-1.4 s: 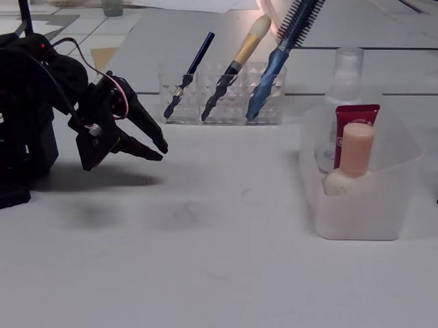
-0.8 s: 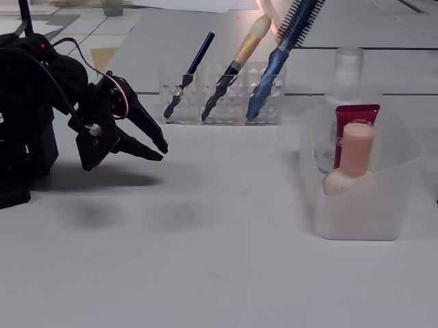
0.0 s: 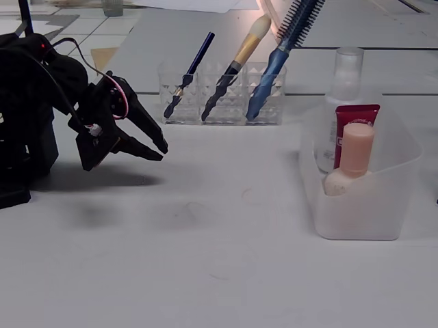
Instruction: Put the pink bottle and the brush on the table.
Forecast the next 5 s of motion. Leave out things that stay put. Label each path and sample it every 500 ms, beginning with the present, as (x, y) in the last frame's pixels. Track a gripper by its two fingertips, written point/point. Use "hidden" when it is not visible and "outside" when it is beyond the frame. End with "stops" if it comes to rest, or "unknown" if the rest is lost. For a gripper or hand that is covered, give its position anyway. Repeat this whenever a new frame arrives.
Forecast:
gripper: (163, 157)/(164, 157) (163, 157)/(164, 157) (163, 157)/(164, 157) (163, 158)/(164, 157) (163, 158)/(164, 157) (163, 159)/(164, 158) (169, 152)/(169, 151) (183, 140)/(184, 139) (201, 143)/(201, 142) (229, 138)/(229, 137) (267, 135)/(267, 134)

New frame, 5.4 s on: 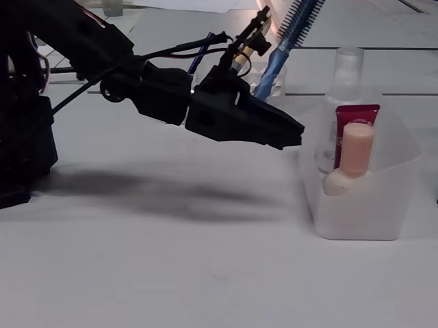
pink bottle: (350, 180) (350, 180) (350, 180) (350, 180) (350, 180) (351, 180) (353, 181) (353, 180) (351, 170) (350, 141) (329, 111)
gripper: (303, 138)/(304, 131) (327, 143)/(327, 124) (343, 148)/(343, 122) (367, 147)/(364, 121) (378, 168)/(374, 140) (388, 170)/(384, 150) (393, 169)/(389, 153) (394, 155)/(391, 149) (390, 157)/(388, 151) (393, 111)/(390, 105) (387, 55)/(385, 51)

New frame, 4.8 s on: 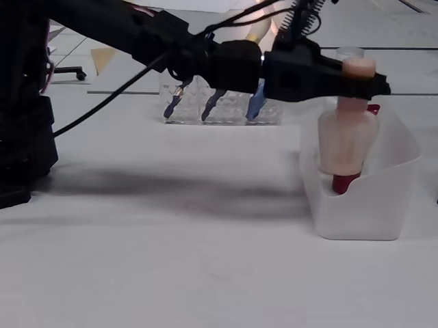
pink bottle: (350, 119) (299, 100) (245, 93) (176, 137) (112, 180) (75, 214) (64, 237) (54, 260) (51, 265) stops
gripper: (394, 76)/(392, 71) (359, 42)/(358, 38) (279, 67)/(283, 63) (208, 110)/(219, 104) (130, 154)/(147, 150) (74, 173)/(96, 170) (44, 223)/(67, 214) (28, 270)/(52, 261) (29, 268)/(55, 260) (26, 260)/(53, 253) (29, 258)/(55, 252)

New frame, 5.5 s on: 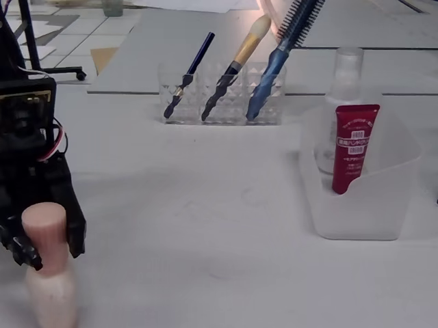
gripper: (29, 260)/(54, 253) (32, 270)/(57, 262) (24, 284)/(87, 265) (22, 280)/(123, 250) (18, 264)/(135, 236) (20, 251)/(140, 226) (15, 233)/(139, 213) (10, 220)/(140, 200) (76, 185)/(179, 164) (177, 133)/(225, 112) (234, 80)/(234, 67)

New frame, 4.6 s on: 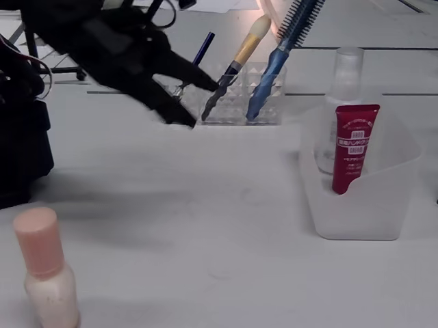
black and gold makeup brush: (235, 67) (235, 67) (235, 67) (235, 67) (235, 67) (235, 67) (235, 67) (237, 65) (240, 51) (240, 24) (232, 15)
gripper: (194, 122)/(230, 102) (239, 71)/(235, 59) (261, 44)/(241, 38) (259, 50)/(235, 45) (264, 55)/(242, 51) (266, 50)/(248, 47) (266, 60)/(256, 58) (265, 62)/(262, 61) (265, 57)/(262, 56) (263, 4)/(260, 3) outside

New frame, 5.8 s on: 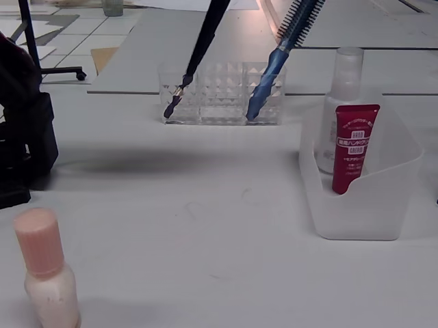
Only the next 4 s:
black and gold makeup brush: (220, 1) (177, 63) (133, 124) (121, 164) (109, 204) (98, 243) (102, 255) (107, 267) (111, 276)
gripper: outside (196, 63)/(199, 61) (163, 146)/(166, 144) (140, 209)/(143, 207) (118, 248)/(121, 246) (123, 269)/(126, 266) (133, 284)/(135, 281) (138, 288)/(146, 279) (138, 287)/(156, 265)

